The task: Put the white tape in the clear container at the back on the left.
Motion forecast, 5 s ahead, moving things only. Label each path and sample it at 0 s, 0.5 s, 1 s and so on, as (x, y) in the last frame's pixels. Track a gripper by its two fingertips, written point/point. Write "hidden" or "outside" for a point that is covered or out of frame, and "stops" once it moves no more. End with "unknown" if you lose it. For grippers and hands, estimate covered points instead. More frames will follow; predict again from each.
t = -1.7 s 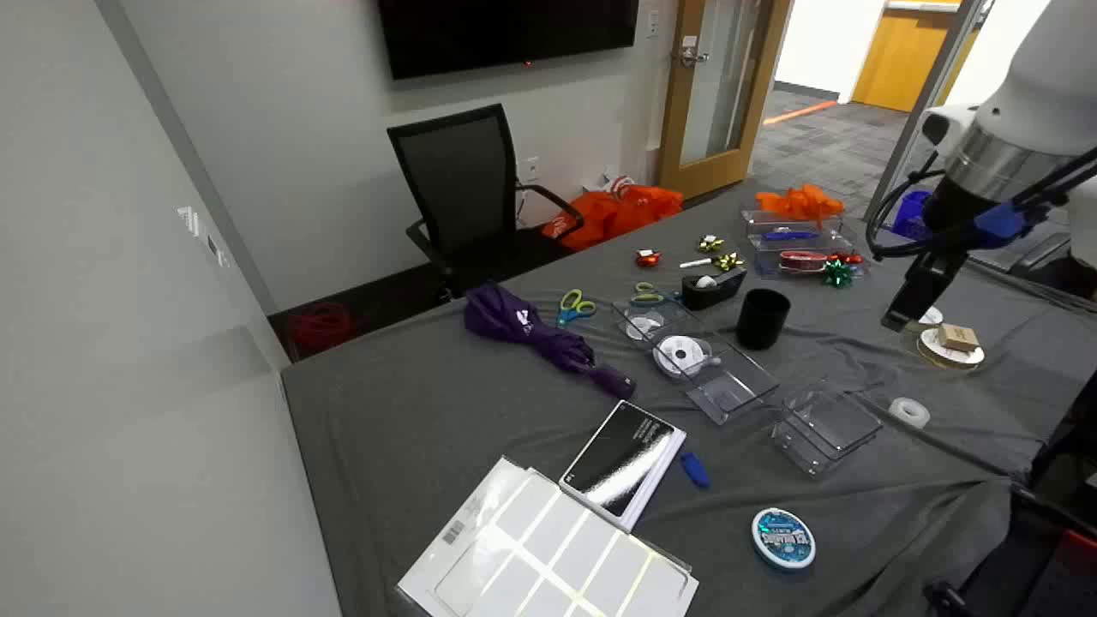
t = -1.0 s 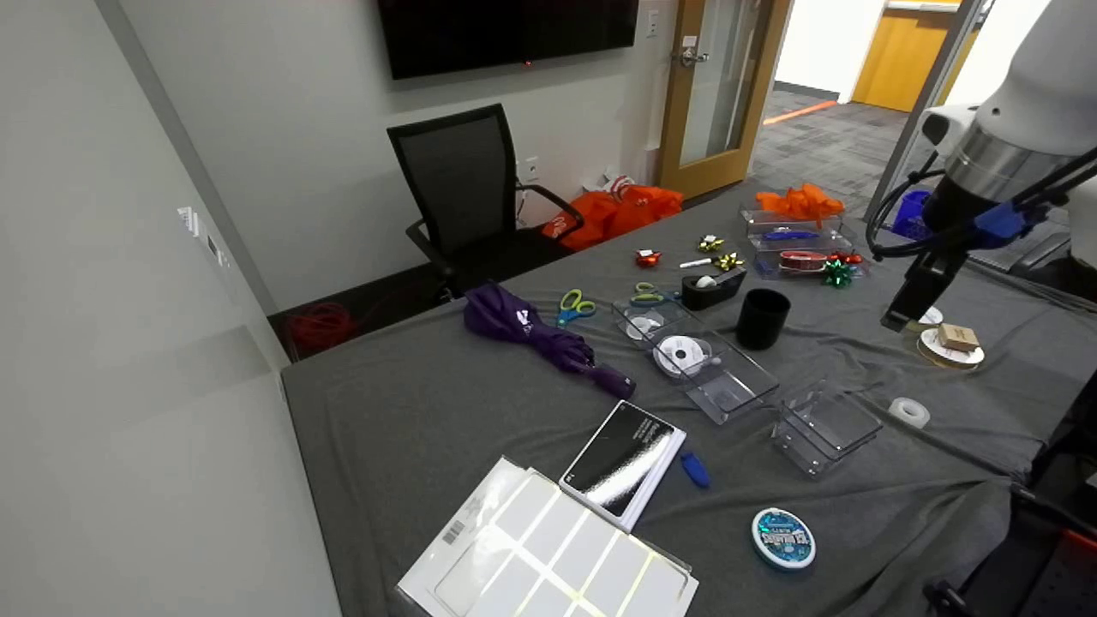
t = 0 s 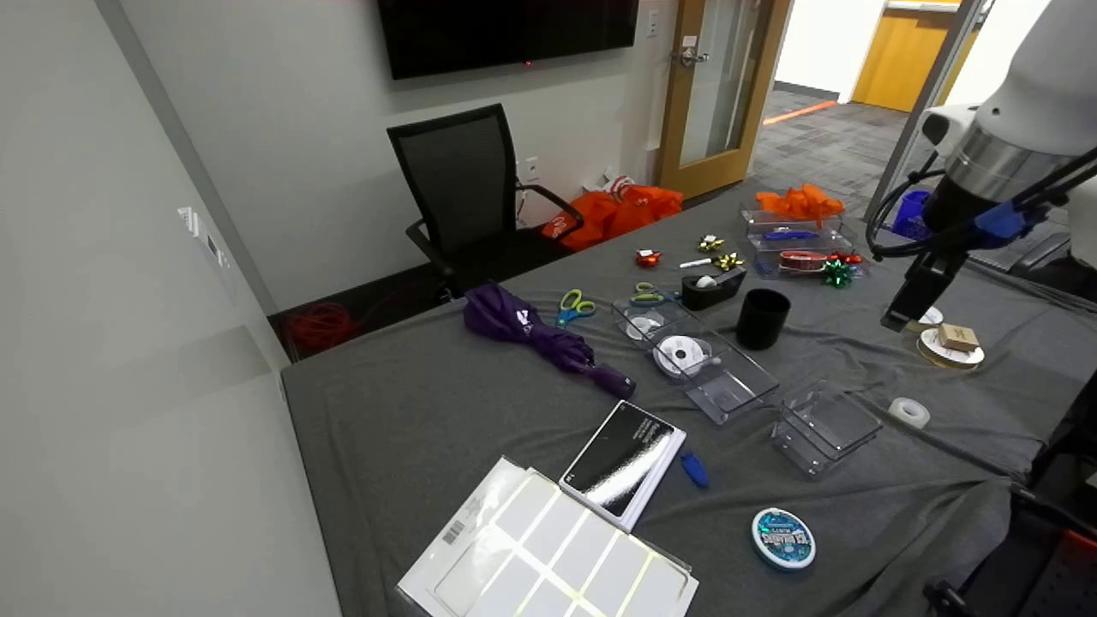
gripper: (915, 274)/(891, 319) (919, 271)/(889, 310) (949, 288)/(913, 318) (988, 295)/(954, 329) (985, 292)/(952, 326) (969, 291)/(946, 320) (964, 351)/(950, 377) (948, 370)/(932, 396) (929, 372)/(912, 399) stops

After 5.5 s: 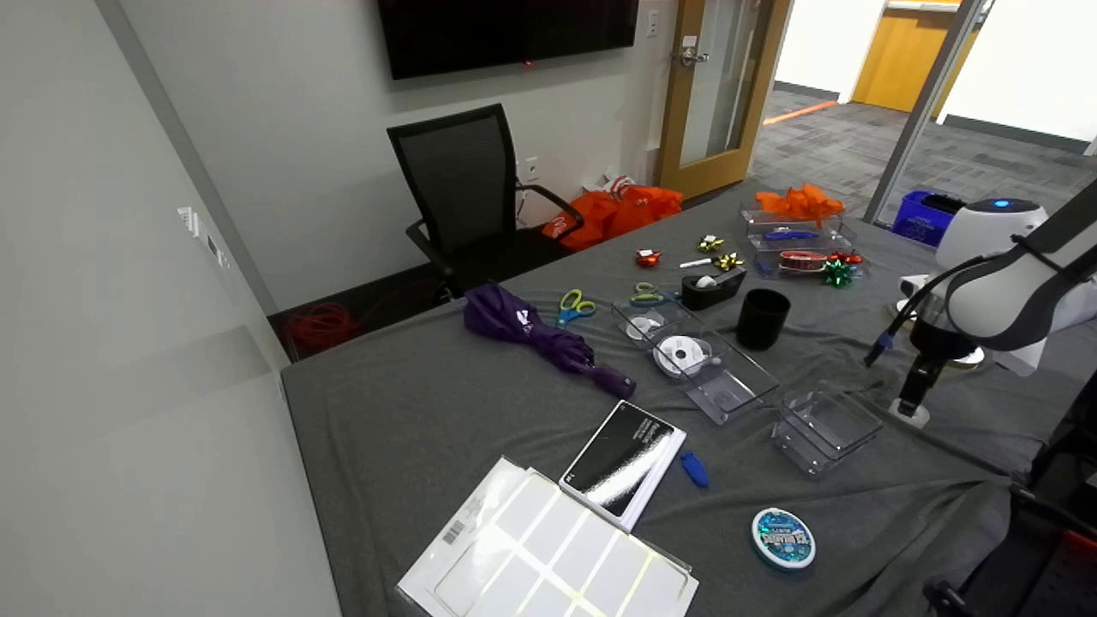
white tape roll: (908, 413) (908, 410) (898, 403) (896, 401) (898, 403) (898, 403) (898, 403) (898, 403) (898, 401) (901, 398) (909, 385)
gripper: (921, 382)/(906, 410) (928, 396)/(917, 422) (923, 409)/(918, 420) (924, 410)/(922, 414) (933, 381)/(925, 401) (907, 361)/(895, 390) (897, 374)/(884, 402) (904, 380)/(891, 408) (906, 387)/(898, 408) (904, 388)/(896, 406) (918, 380)/(911, 397)

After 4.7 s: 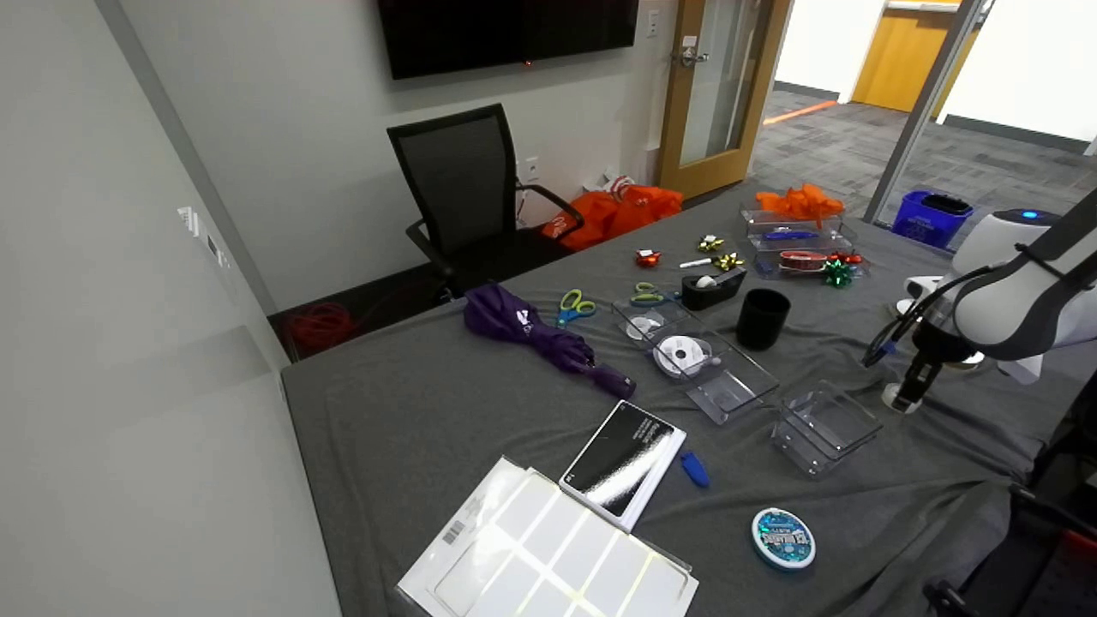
white tape roll: (902, 398) (913, 379) (911, 346) (862, 306) (806, 308) (774, 322) (745, 337) (718, 353) (720, 383) (722, 406) (722, 406)
gripper: (906, 388)/(898, 405) (922, 372)/(915, 388) (924, 338)/(914, 349) (877, 302)/(858, 305) (818, 306)/(793, 303) (794, 304)/(768, 298) (735, 320)/(710, 312) (731, 353)/(706, 348) (724, 351)/(696, 344) (738, 355)/(697, 346) (747, 345)/(705, 338)

